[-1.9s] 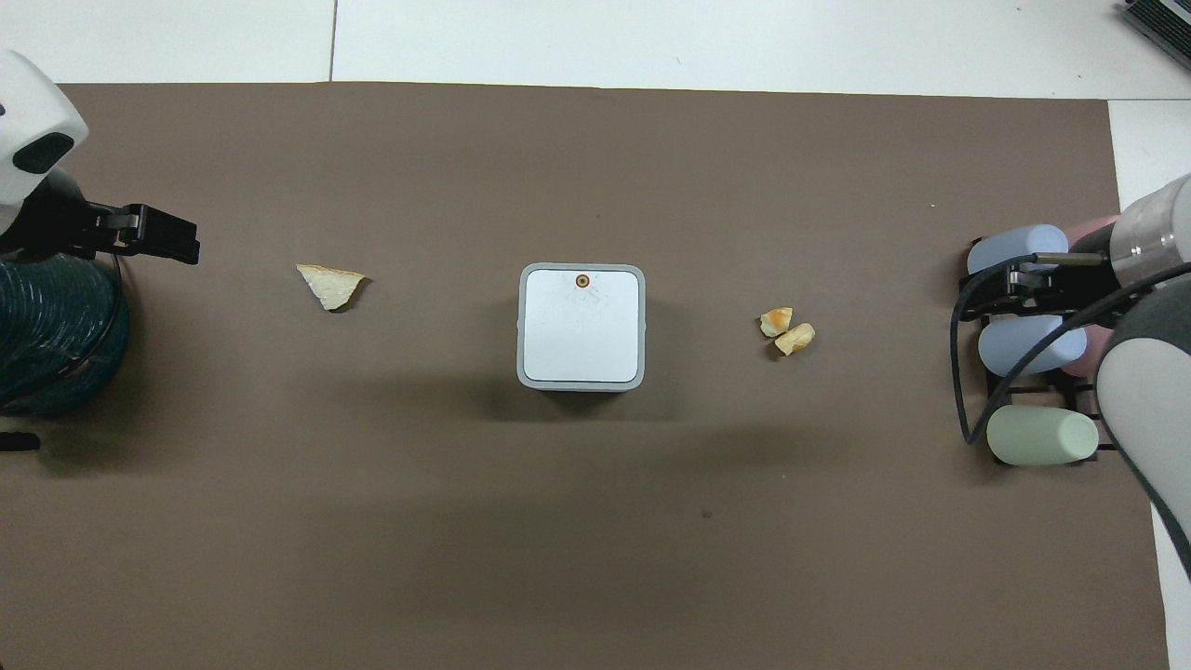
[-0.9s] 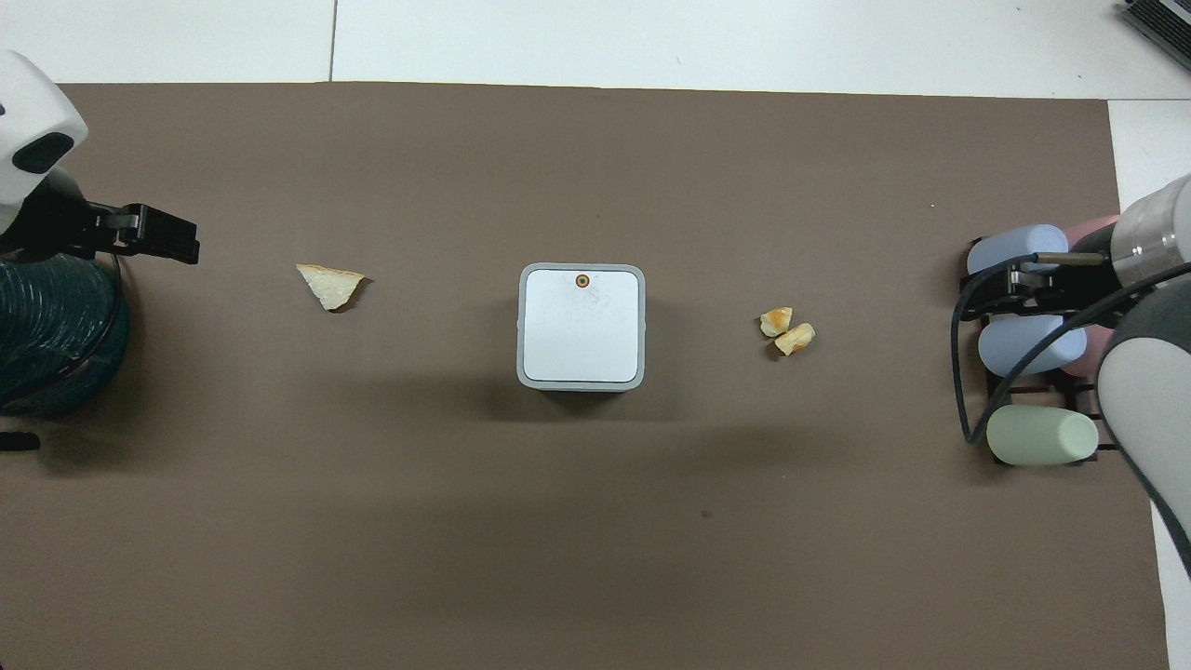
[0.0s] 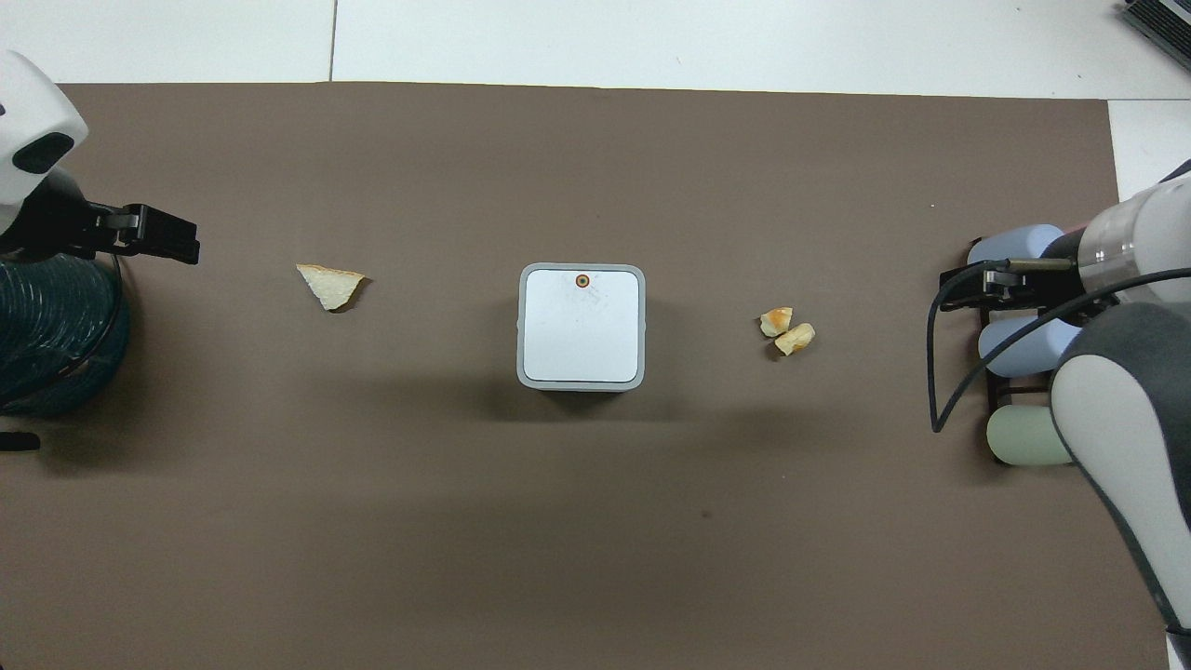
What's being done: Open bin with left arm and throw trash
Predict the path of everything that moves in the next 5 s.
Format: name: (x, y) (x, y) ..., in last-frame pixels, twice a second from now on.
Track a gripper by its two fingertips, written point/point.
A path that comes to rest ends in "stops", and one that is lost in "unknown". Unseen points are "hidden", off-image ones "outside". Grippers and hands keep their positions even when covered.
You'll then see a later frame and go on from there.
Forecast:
robot's left gripper: (186, 249)/(88, 246) (186, 249)/(88, 246) (186, 249)/(88, 246) (186, 249)/(88, 246) (186, 249)/(88, 246) (186, 249)/(88, 246) (186, 249)/(88, 246) (187, 250)/(89, 246) (217, 252)/(119, 244) (318, 255)/(224, 246) (440, 267)/(377, 270)
robot's right gripper: (1009, 303)/(923, 297) (947, 318)/(870, 316) (874, 307)/(806, 310) (844, 309)/(780, 314) (827, 328)/(765, 334) (827, 329)/(766, 338) (806, 330)/(780, 335) (797, 330)/(789, 332) (801, 318)/(795, 318) (805, 324)/(792, 326) (806, 328)/(791, 330)

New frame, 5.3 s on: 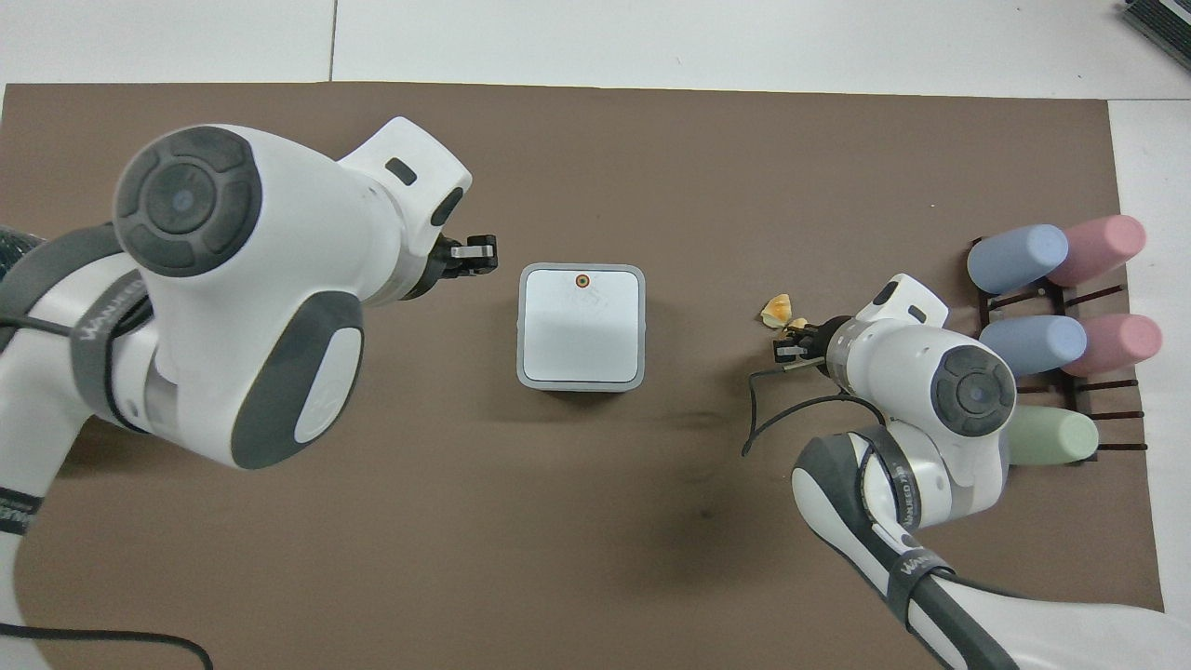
white bin lid: (581, 326) (581, 326) (581, 326) (581, 326) (581, 332) (581, 353) (581, 369) stops
small oblong bread scrap: (795, 329) (794, 329) (804, 316) (830, 306) (838, 320) (812, 326) (761, 322) (659, 315) (593, 331) (603, 352) (603, 352)
robot's left gripper: (488, 257)/(467, 260) (534, 238)/(533, 238) (571, 256)/(570, 257) (576, 266)/(575, 266) (582, 266)/(581, 266) (536, 243)/(535, 243) (452, 222)/(447, 224) (385, 215)/(325, 227) (363, 263)/(308, 273) (360, 269)/(310, 280) (355, 273)/(307, 284)
robot's right gripper: (809, 332)/(796, 334) (804, 335)/(804, 335) (815, 319)/(815, 319) (840, 308)/(839, 308) (847, 314)/(846, 314) (823, 319)/(823, 319) (727, 305)/(726, 304) (621, 295)/(621, 295) (612, 319)/(582, 309) (673, 298)/(605, 277) (750, 281)/(683, 270)

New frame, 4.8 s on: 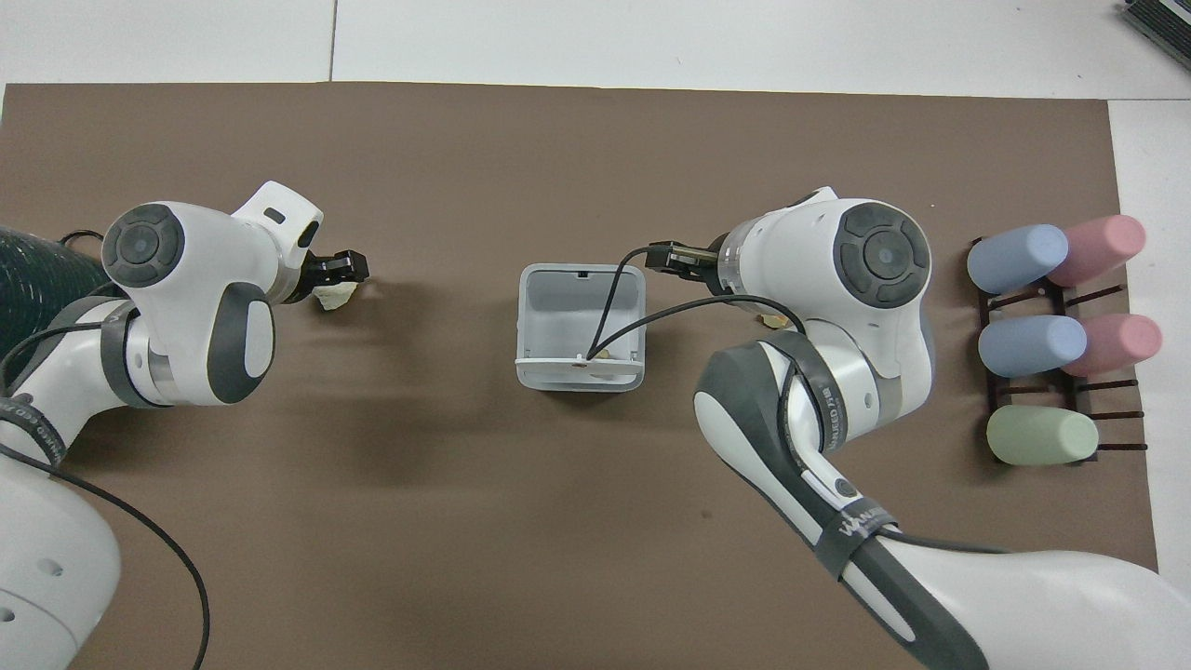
large triangular bread scrap: (331, 285) (330, 283) (335, 274) (366, 245) (482, 258) hidden (588, 329) stops
small orange-crusted bread scrap: (776, 311) (776, 311) (780, 307) (786, 301) (795, 287) (801, 287) (794, 305) (726, 324) hidden hidden hidden
robot's left gripper: (354, 270)/(305, 282) (356, 277)/(312, 287) (348, 279)/(334, 282) (376, 244)/(364, 246) (483, 251)/(470, 254) (591, 300)/(563, 306) (600, 280)/(525, 296) (444, 225)/(364, 242) (242, 213)/(153, 223) (224, 223)/(127, 231) (237, 257)/(143, 264)
robot's right gripper: (724, 279)/(656, 262) (802, 272)/(740, 277) (825, 300)/(769, 311) (795, 304)/(785, 306) (797, 285)/(795, 285) (802, 297)/(799, 297) (798, 311)/(795, 311) (721, 322)/(718, 321) (622, 321)/(619, 320) (610, 332)/(574, 319) (627, 331)/(560, 307)

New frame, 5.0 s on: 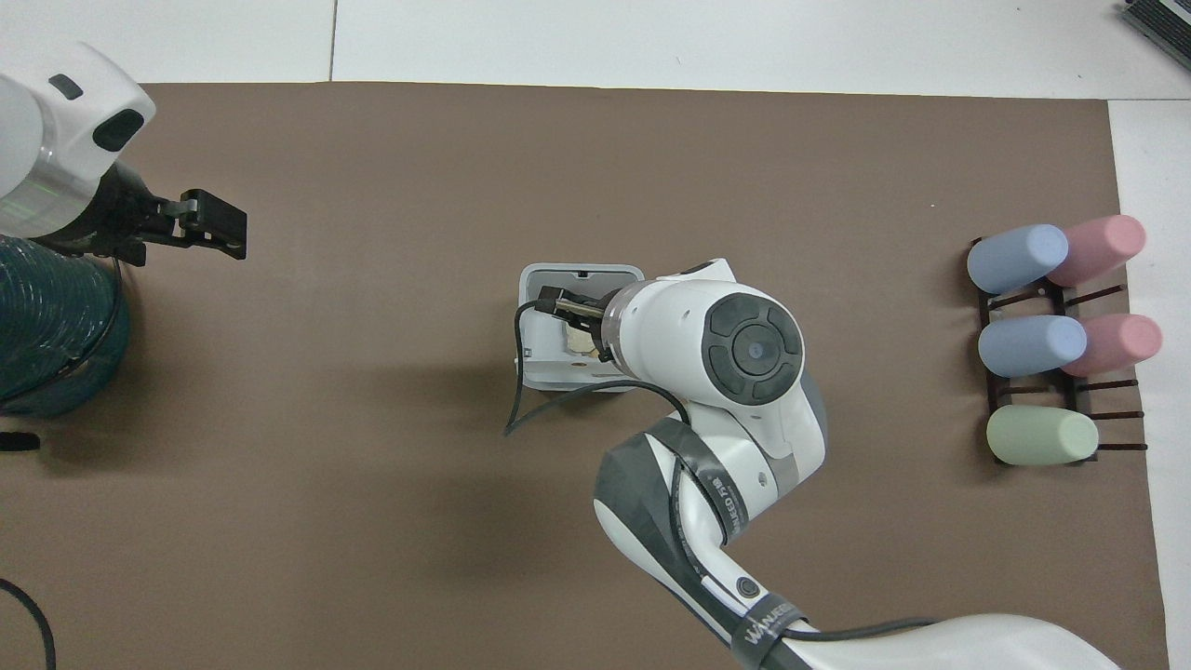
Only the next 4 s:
robot's left gripper: (236, 254)/(142, 261) (240, 287)/(147, 294) (240, 285)/(147, 292) (240, 277)/(147, 284) stops
robot's right gripper: (627, 331)/(560, 307) (627, 331)/(560, 307) (640, 323)/(573, 299) (753, 296)/(680, 270) (897, 309)/(812, 290) (1000, 316)/(908, 298) (1066, 319)/(969, 302) (1075, 311)/(977, 293) (1066, 324)/(968, 306)

